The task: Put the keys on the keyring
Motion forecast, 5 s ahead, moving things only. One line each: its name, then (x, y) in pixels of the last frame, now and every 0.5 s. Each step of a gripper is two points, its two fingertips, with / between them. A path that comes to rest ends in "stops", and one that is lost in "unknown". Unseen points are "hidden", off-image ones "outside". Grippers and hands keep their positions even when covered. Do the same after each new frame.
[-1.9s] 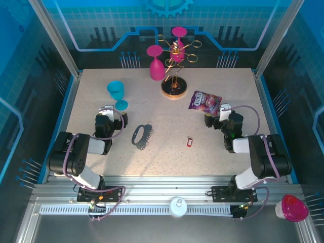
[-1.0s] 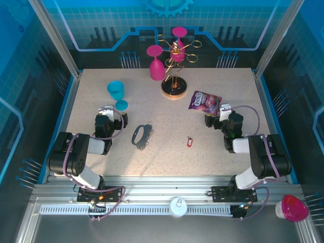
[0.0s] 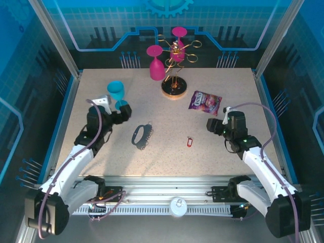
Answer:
metal keyring plate with rings: (142, 136) (142, 136) (142, 136) (142, 136) (142, 136) (142, 136) (142, 136) (141, 137) (145, 128) (154, 116) (161, 107)
robot's left gripper: (111, 109)/(127, 106) (134, 126)/(149, 126) (145, 114)/(155, 120) (149, 120)/(153, 126) (148, 119)/(151, 123) (146, 122)/(150, 126) (148, 121)/(152, 124) (149, 124)/(150, 125) (151, 117)/(151, 117) (157, 105)/(157, 105) (161, 104)/(161, 104)
robot's right gripper: (210, 121)/(222, 123) (201, 135)/(211, 135) (196, 132)/(206, 132) (197, 132)/(207, 131) (198, 135)/(208, 134) (199, 136)/(209, 135) (200, 136)/(210, 136) (200, 137)/(210, 136) (200, 138)/(210, 137) (199, 136)/(209, 135) (195, 131)/(204, 129)

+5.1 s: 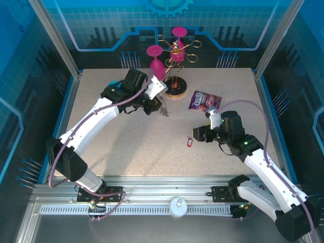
metal keyring plate with rings: (163, 105) (164, 123) (164, 135) (168, 136) (169, 133) (168, 128) (166, 132) (164, 139) (168, 136) stops
robot's left gripper: (161, 105)/(161, 105) (163, 114)/(163, 114) (167, 118)/(167, 118) (169, 120)/(169, 120) (170, 122)/(170, 122) (170, 122)/(170, 123) (166, 117)/(166, 128) (162, 122)/(163, 128) (162, 125)/(162, 127) (161, 127)/(162, 127) (164, 128)/(164, 129)
robot's right gripper: (193, 130)/(202, 127) (186, 127)/(192, 122) (178, 124)/(180, 118) (172, 128)/(173, 122) (170, 128)/(171, 123) (169, 125)/(169, 124) (170, 124)/(170, 124) (167, 125)/(167, 125) (163, 126)/(163, 125) (162, 127)/(162, 126) (169, 131)/(170, 127)

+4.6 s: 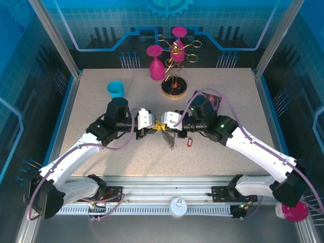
metal keyring plate with rings: (168, 136) (168, 137) (168, 138) (169, 139) (169, 139) (164, 136) (166, 137) (165, 139) (162, 140) stops
robot's left gripper: (162, 127)/(162, 127) (164, 128)/(164, 128) (164, 128)/(164, 128) (164, 129)/(164, 129) (163, 125)/(164, 132) (163, 128)/(163, 131) (162, 130)/(162, 130) (162, 129)/(162, 130) (162, 131)/(162, 131) (161, 129)/(161, 133) (159, 131)/(159, 136)
robot's right gripper: (162, 127)/(163, 125) (168, 131)/(169, 127) (165, 130)/(165, 127) (164, 129)/(164, 127) (165, 128)/(165, 128) (164, 130)/(164, 130) (166, 134)/(167, 129) (167, 132)/(167, 128) (165, 132)/(165, 129) (163, 132)/(164, 131) (165, 134)/(165, 134)

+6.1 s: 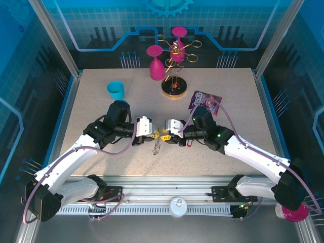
robot's left gripper: (159, 135)/(159, 136) (159, 133)/(159, 134) (158, 131)/(158, 138) (158, 135)/(158, 136) (157, 135)/(157, 135) (156, 135)/(156, 136) (156, 135)/(156, 136) (151, 134)/(152, 140) (153, 137)/(153, 139) stops
robot's right gripper: (162, 137)/(162, 132) (161, 134)/(161, 132) (161, 135)/(161, 134) (160, 136)/(160, 135) (161, 136)/(162, 131) (159, 135)/(159, 132) (158, 135)/(158, 134) (157, 135)/(157, 135) (156, 136)/(156, 135) (155, 137)/(155, 137) (156, 138)/(156, 130)

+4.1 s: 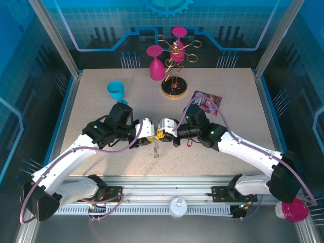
metal keyring plate with rings: (156, 143) (158, 144) (156, 141) (157, 139) (158, 138) (159, 138) (159, 137) (159, 137) (159, 138) (161, 141) (163, 141)
key with red tag: (190, 142) (190, 142) (190, 142) hidden hidden (190, 142) (190, 142) (190, 141) (190, 141) (186, 138) (178, 137)
robot's left gripper: (153, 137)/(153, 140) (153, 139)/(153, 139) (154, 136)/(154, 136) (154, 132)/(154, 133) (157, 132)/(157, 132) (157, 132)/(157, 132) (157, 132)/(157, 132) (157, 133)/(157, 133) (157, 133)/(157, 133) (158, 135)/(158, 135) (162, 134)/(162, 134)
robot's right gripper: (156, 136)/(156, 136) (155, 137)/(155, 137) (163, 134)/(166, 124) (191, 137)/(197, 135) (188, 139)/(195, 137) (189, 139)/(192, 137) (190, 138)/(192, 137) (190, 137)/(192, 136) (191, 137)/(191, 137) (189, 131)/(190, 131) (178, 135)/(178, 135)

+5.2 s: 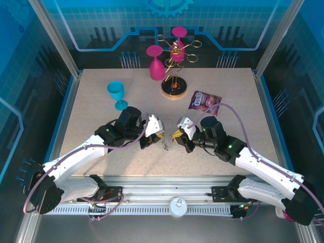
key with red tag: (173, 138) (168, 140) (166, 140) (166, 139) (166, 138) (166, 138) (165, 136) (165, 136) stops
robot's left gripper: (162, 136)/(162, 136) (163, 138)/(163, 138) (163, 138)/(163, 138) (163, 138)/(163, 138) (163, 137)/(163, 138) (162, 136)/(162, 136) (161, 132)/(161, 132) (161, 131)/(161, 131) (161, 133)/(161, 133) (160, 130)/(160, 130) (160, 129)/(160, 129)
robot's right gripper: (174, 136)/(174, 136) (169, 137)/(169, 137) (167, 137)/(167, 137) (167, 136)/(167, 136) (166, 136)/(166, 135) (166, 134)/(166, 133) (165, 131)/(166, 131) stops

